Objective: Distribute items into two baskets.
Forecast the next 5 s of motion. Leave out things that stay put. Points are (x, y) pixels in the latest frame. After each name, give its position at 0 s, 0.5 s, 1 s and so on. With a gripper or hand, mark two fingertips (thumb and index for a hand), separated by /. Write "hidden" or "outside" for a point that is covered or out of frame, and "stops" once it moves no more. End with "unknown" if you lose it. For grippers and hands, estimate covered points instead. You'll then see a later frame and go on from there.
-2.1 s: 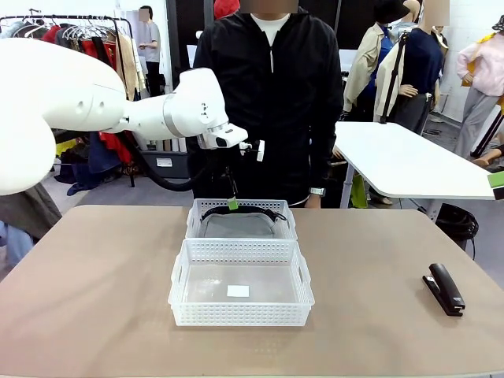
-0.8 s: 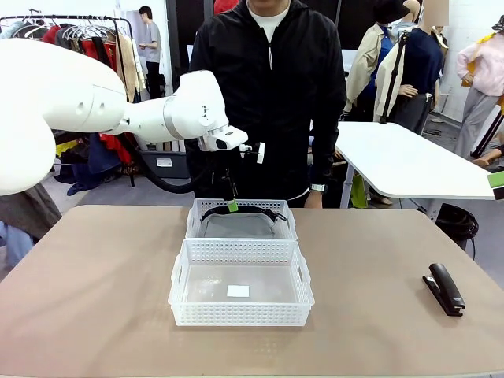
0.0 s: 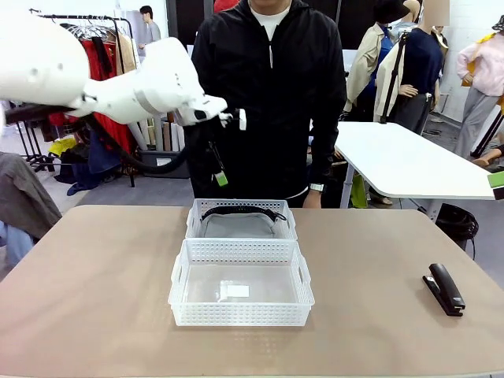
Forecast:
hand on the right: (302, 216)/(307, 227) (302, 215)/(307, 226) (302, 215)/(307, 226) (302, 214)/(307, 225) (318, 196)/(319, 207) (358, 207)/(374, 219) (386, 228)/(422, 242) (383, 226)/(422, 240) (380, 224)/(418, 237) (381, 226)/(419, 240) (382, 230)/(419, 244)
robot's left gripper: (224, 184)/(222, 171) (182, 166)/(175, 159) (130, 166)/(126, 168) (85, 171)/(88, 178) (60, 167)/(68, 174) (53, 166)/(60, 170) stops
robot's right gripper: (495, 196)/(489, 181) (494, 196)/(489, 181) (494, 196)/(489, 181) (494, 196)/(489, 181) (494, 196)/(489, 181) (494, 196)/(489, 181) (494, 196)/(489, 181) (494, 196)/(489, 181) (494, 196)/(489, 181) (479, 205)/(466, 189) (475, 222)/(449, 207)

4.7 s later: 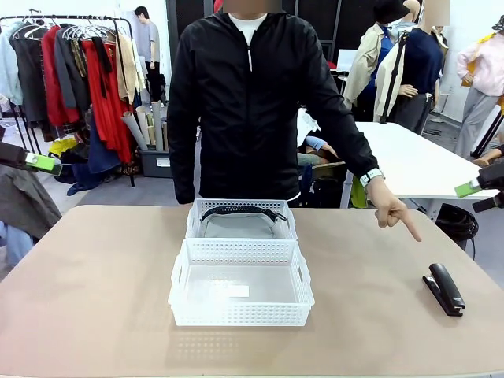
hand on the right: (382, 227)/(420, 241) (383, 232)/(419, 246) (386, 233)/(422, 249) (388, 235)/(424, 251) (389, 235)/(425, 252) (388, 236)/(424, 252) (387, 236)/(423, 253) (386, 236)/(422, 252) (385, 235)/(420, 252) (386, 235)/(420, 252) (373, 226)/(400, 242)
robot's right gripper: (473, 209)/(457, 193) (475, 230)/(445, 216) (476, 247)/(441, 233) (477, 259)/(439, 247) (481, 265)/(441, 258) (477, 272)/(438, 266) (472, 282)/(433, 276) (468, 288)/(430, 283) (464, 290)/(427, 286) (456, 296)/(431, 293) (449, 296)/(435, 294)

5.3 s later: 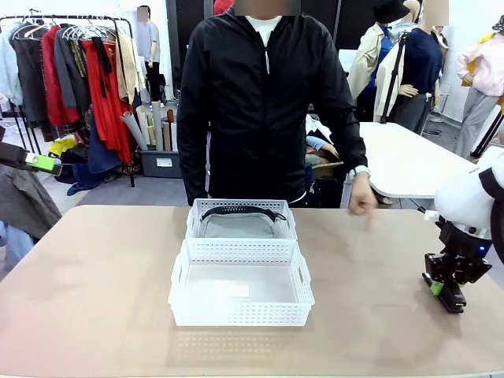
black stapler: (445, 287) (441, 271) (429, 240) (423, 220) (422, 214) (421, 208) (421, 203) (421, 203) (421, 203) (417, 204) (409, 207)
hand on the right: (354, 212)/(369, 229) (302, 213)/(307, 224) (299, 216)/(304, 227) (300, 218)/(304, 229) (301, 219)/(306, 230) (303, 220)/(308, 231) (305, 220)/(309, 231) (303, 219)/(308, 230) (302, 218)/(307, 229) (299, 217)/(304, 228) (297, 216)/(302, 227)
robot's right gripper: (449, 293)/(435, 292) (446, 278)/(433, 276) (431, 245)/(418, 245) (426, 224)/(415, 226) (422, 210)/(415, 213) (421, 209)/(416, 212) (421, 209)/(415, 213) (421, 209)/(415, 213) (421, 209)/(415, 213) (421, 209)/(415, 213) (410, 210)/(405, 214)

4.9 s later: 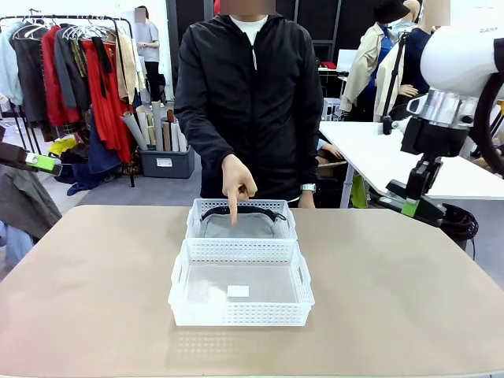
black stapler: (413, 204) (394, 219) (377, 234) (353, 237) (323, 237) (289, 241) (266, 249) (250, 259) (245, 268) (243, 277) (241, 284)
hand on the left: (246, 200)/(234, 224) (244, 202)/(232, 225) (246, 202)/(234, 226) (249, 205)/(236, 229) (251, 207)/(238, 231) (248, 209)/(235, 232) (243, 210)/(230, 233) (239, 211)/(226, 234) (233, 211)/(220, 230) (226, 210)/(214, 226) outside
hand on the right: (297, 216)/(302, 227) (298, 217)/(302, 228) (299, 217)/(304, 228) (305, 218)/(310, 229) (309, 220)/(314, 231) (308, 220)/(313, 232) outside outside outside outside (306, 220)/(310, 232)
robot's right gripper: (415, 209)/(409, 213) (395, 222)/(392, 228) (378, 237)/(379, 245) (356, 243)/(358, 252) (322, 239)/(324, 248) (287, 242)/(289, 251) (262, 248)/(262, 258) (248, 259)/(249, 270) (244, 274)/(245, 284) (243, 282)/(244, 292) (241, 280)/(242, 292)

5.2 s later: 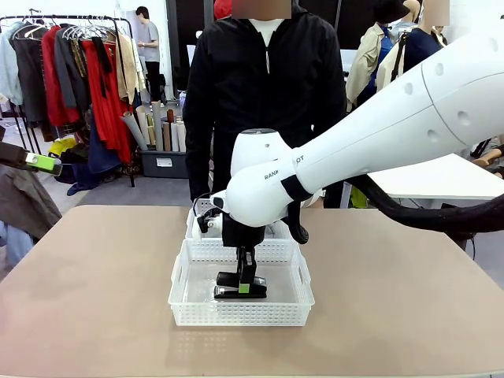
robot's right gripper: (241, 274)/(243, 291) (242, 256)/(244, 281) (243, 255)/(245, 280) (243, 256)/(245, 281) (243, 256)/(245, 281) (244, 252)/(246, 277) (265, 203)/(256, 225) (328, 207)/(313, 218) (386, 188)/(370, 192) (437, 183)/(426, 178) (441, 178)/(438, 170)

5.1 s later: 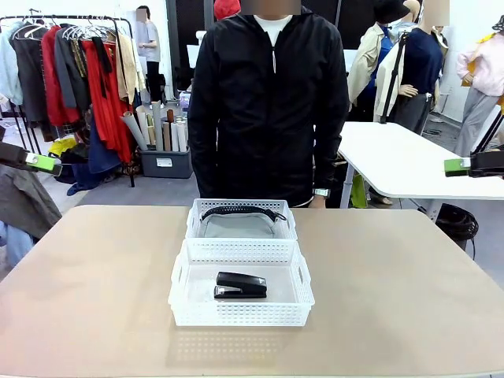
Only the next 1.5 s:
robot's right gripper: (444, 174)/(442, 166) (451, 173)/(452, 165) stops

